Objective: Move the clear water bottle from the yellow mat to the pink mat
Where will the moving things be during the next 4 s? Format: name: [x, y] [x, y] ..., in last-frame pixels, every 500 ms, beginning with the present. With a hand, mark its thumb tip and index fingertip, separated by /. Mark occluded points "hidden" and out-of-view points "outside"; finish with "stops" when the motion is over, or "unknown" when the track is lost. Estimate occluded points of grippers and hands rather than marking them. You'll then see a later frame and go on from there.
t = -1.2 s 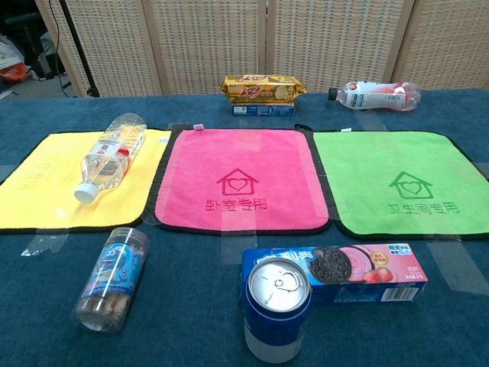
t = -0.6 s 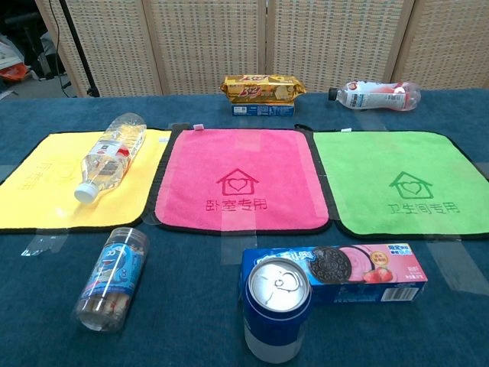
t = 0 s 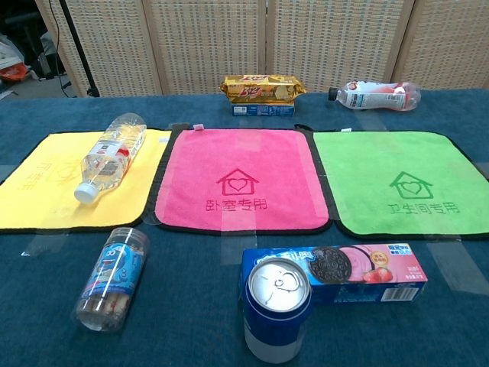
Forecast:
clear water bottle with white cap: [113, 157] [113, 157] [113, 157] [113, 157] [135, 158] [175, 160] [214, 164] [230, 166] [230, 166]
five-fingered robot hand: outside [73, 105]/[62, 115] [72, 112]/[69, 123] [88, 118]/[87, 130] [126, 117]/[126, 130] [168, 117]/[169, 130] [203, 113]/[203, 128] [182, 84]/[172, 77] [131, 50]/[105, 8]

